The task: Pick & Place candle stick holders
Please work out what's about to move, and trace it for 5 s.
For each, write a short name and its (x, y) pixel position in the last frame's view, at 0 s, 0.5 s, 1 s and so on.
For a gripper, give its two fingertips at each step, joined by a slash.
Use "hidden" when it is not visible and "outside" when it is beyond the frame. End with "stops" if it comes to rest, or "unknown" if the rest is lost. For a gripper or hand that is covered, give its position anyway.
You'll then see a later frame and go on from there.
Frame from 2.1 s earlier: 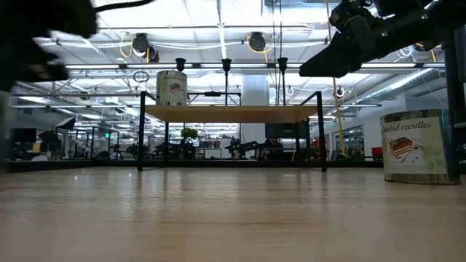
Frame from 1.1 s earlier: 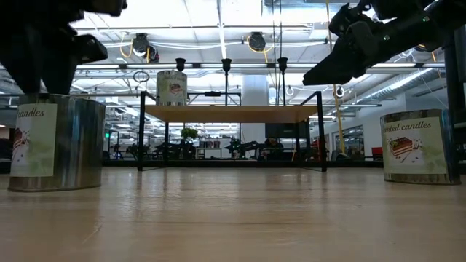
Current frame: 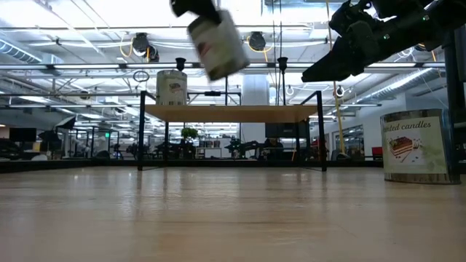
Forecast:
silver candle tin with label: (218, 45) (213, 66) (229, 64) (226, 86) stops
silver candle tin with label: (420, 147) (420, 147) (420, 147) (420, 147) (420, 147) (420, 147) (420, 147) (420, 147) (406, 139) (353, 100) (299, 61)
robot's left gripper: (217, 27)/(217, 27) (221, 49)/(221, 49) (234, 47)/(234, 47) (234, 72)/(234, 72) (234, 75)/(236, 74) (240, 72)/(241, 71) (224, 25)/(225, 23) (213, 18)/(214, 17) (217, 14)/(218, 12) outside outside
robot's right gripper: (306, 73)/(305, 77) (306, 73)/(305, 77) (302, 65)/(302, 70) (303, 68)/(303, 73) (304, 69)/(303, 73) (304, 69)/(303, 74) (336, 41)/(324, 56) (405, 91)/(394, 101) (416, 120)/(406, 122) (398, 97)/(397, 98) (297, 24)/(297, 24)

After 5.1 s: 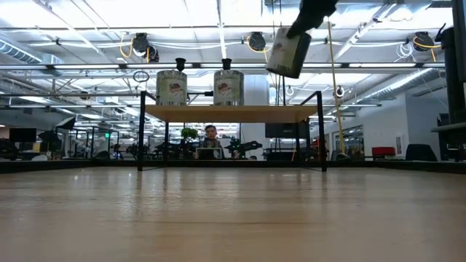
silver candle tin with label: (288, 53) (289, 71) (290, 89) stops
robot's left gripper: outside outside outside outside outside (118, 32)/(117, 31) (114, 43)/(113, 42) (120, 60)/(120, 59) stops
robot's right gripper: (292, 36)/(292, 36) (289, 72)/(289, 72) (281, 74)/(281, 76) (287, 43)/(287, 47) (320, 26)/(318, 30) (344, 43)/(342, 47) (356, 57)/(353, 61) (359, 65)/(356, 69) (360, 65)/(357, 69) (353, 78)/(352, 81) (353, 78)/(352, 82)

